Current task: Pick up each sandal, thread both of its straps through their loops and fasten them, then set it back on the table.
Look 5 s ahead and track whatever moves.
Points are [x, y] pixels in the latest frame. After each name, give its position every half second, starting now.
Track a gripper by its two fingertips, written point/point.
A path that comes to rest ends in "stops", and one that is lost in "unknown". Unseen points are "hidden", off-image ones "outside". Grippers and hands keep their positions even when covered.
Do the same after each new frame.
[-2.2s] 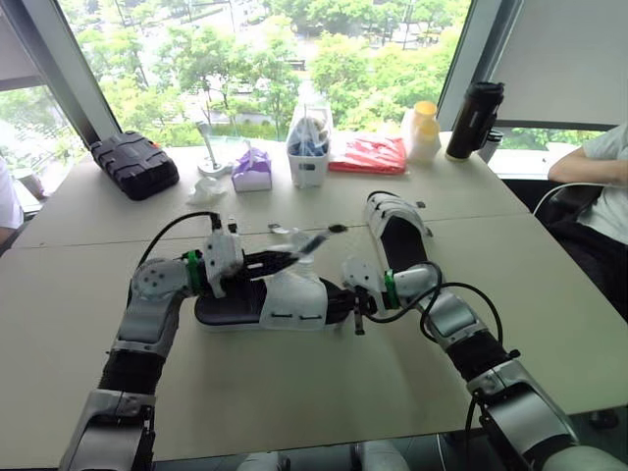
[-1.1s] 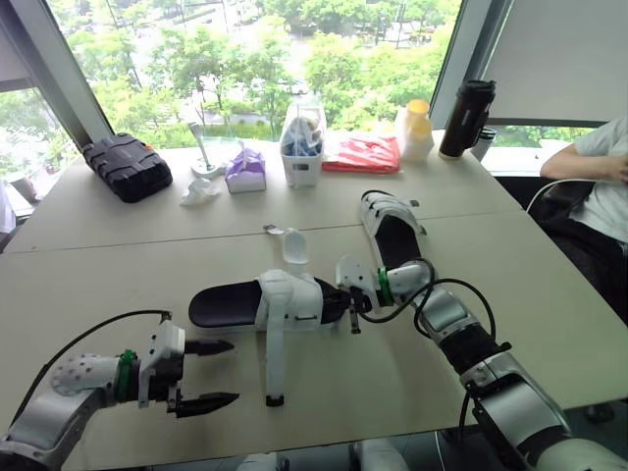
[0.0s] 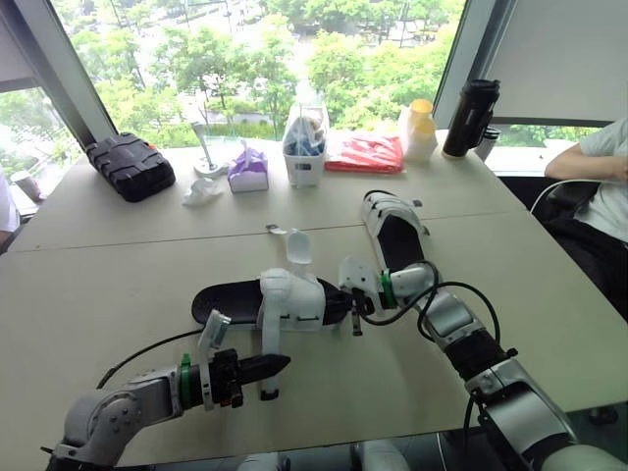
white strapped sandal with black footbed: [273, 301] [273, 301] [272, 301] [272, 301] [272, 301] [272, 301] [272, 301] [272, 301] [268, 305] [263, 315] [264, 313]
left gripper: [287, 360]/[291, 359] [279, 271]/[282, 268] [285, 283]/[288, 283] [291, 296]/[294, 297] [281, 303]/[288, 312] [261, 334]/[269, 358] [266, 327]/[278, 359] [285, 332]/[294, 346] [283, 379]/[285, 383] [275, 407]/[276, 411] [284, 325]/[286, 328]

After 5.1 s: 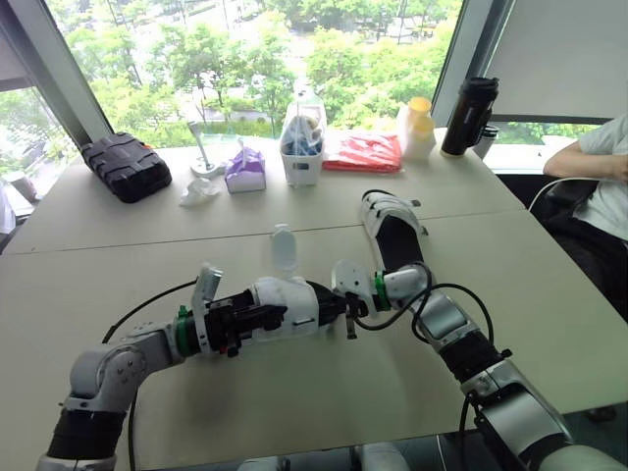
left gripper: [286, 309]/[287, 311] [278, 268]/[279, 270] [273, 249]/[274, 251] [277, 251]/[280, 255] [276, 254]/[279, 257] [267, 259]/[272, 266] [261, 260]/[273, 273] [256, 261]/[271, 272] [258, 262]/[260, 265] [250, 252]/[253, 255] [251, 249]/[254, 252]

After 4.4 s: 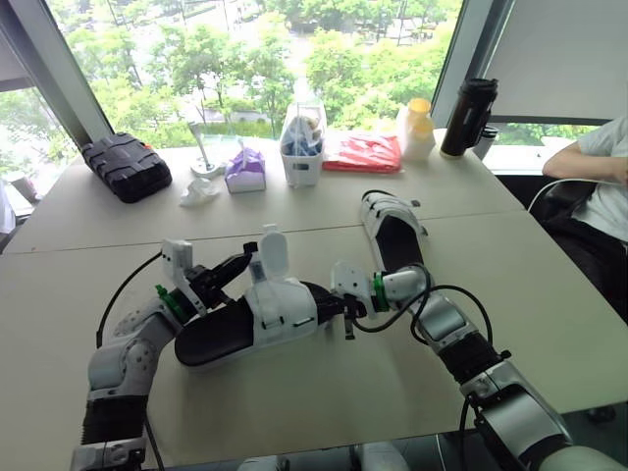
left gripper: [250, 252]/[253, 255] [251, 249]/[253, 252] [251, 246]/[254, 249] [251, 243]/[254, 246] [250, 258]/[252, 261] [248, 273]/[251, 276] [249, 284]/[252, 287] [259, 283]/[263, 286] [249, 249]/[250, 254] [262, 244]/[264, 247] [297, 258]/[299, 260]

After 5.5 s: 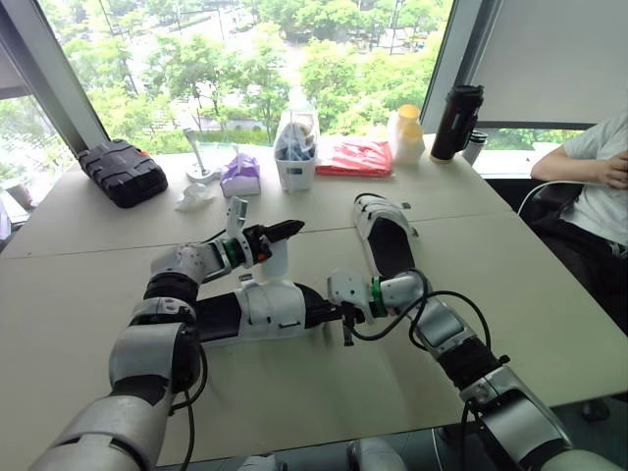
left gripper: [302, 222]/[305, 224] [296, 204]/[298, 206] [290, 184]/[293, 187] [281, 191]/[283, 194] [293, 235]/[291, 262] [306, 279]/[298, 329] [307, 264]/[301, 322] [226, 287]/[235, 341] [279, 337]/[299, 357] [311, 345]/[322, 352] [310, 333]/[313, 335]

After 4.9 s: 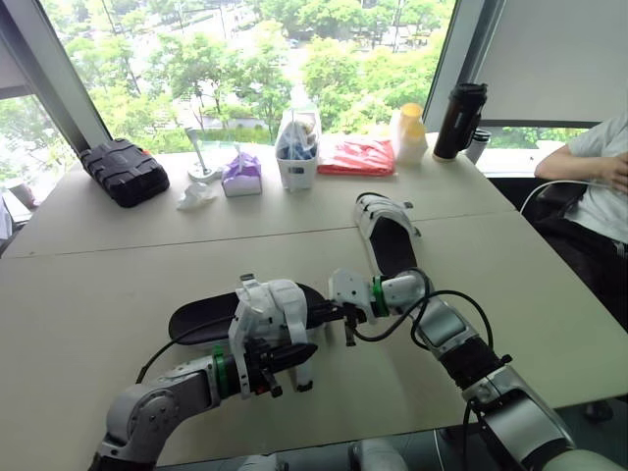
left gripper: [315, 345]/[318, 347] [290, 283]/[293, 284] [295, 281]/[298, 282] [297, 282]/[300, 283] [298, 286]/[301, 288] [301, 287]/[304, 289] [302, 290]/[305, 292] [303, 297]/[305, 299] [303, 300]/[305, 302] [300, 287]/[302, 289] [299, 284]/[300, 286]

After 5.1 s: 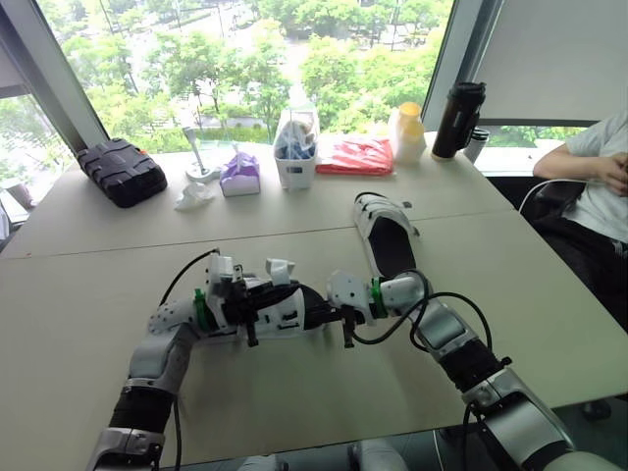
left gripper: [298, 285]/[300, 287] [297, 289]/[299, 291] [293, 289]/[295, 292] [291, 289]/[293, 292] [297, 289]/[299, 292] [302, 289]/[304, 292] [304, 294]/[305, 297] [300, 306]/[301, 309] [296, 317]/[297, 321] [283, 309]/[293, 335] [272, 296]/[291, 343]

